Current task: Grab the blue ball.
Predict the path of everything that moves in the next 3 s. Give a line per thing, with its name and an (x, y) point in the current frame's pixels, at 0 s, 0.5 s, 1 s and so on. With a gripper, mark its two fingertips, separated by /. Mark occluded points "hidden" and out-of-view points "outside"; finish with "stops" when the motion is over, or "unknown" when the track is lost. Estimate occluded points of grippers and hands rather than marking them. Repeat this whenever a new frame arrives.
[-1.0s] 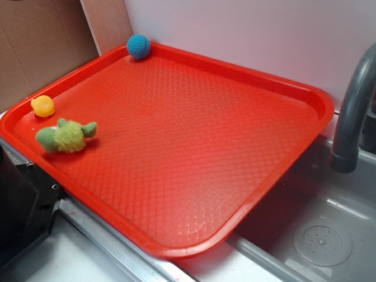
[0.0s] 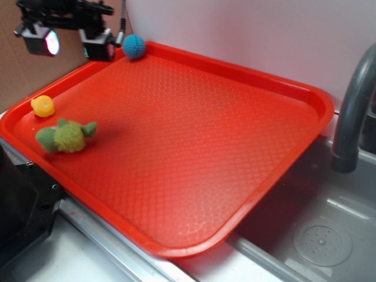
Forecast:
blue crocheted ball: (134, 47) (134, 47) (134, 47) (134, 47) (133, 47) (131, 48) (116, 37)
robot's right gripper: (55, 56)/(101, 61) (85, 50)/(126, 43) (85, 50)/(126, 42) (100, 56)/(136, 46) (111, 50)/(144, 42) (125, 53)/(151, 47) (115, 40)/(133, 36)

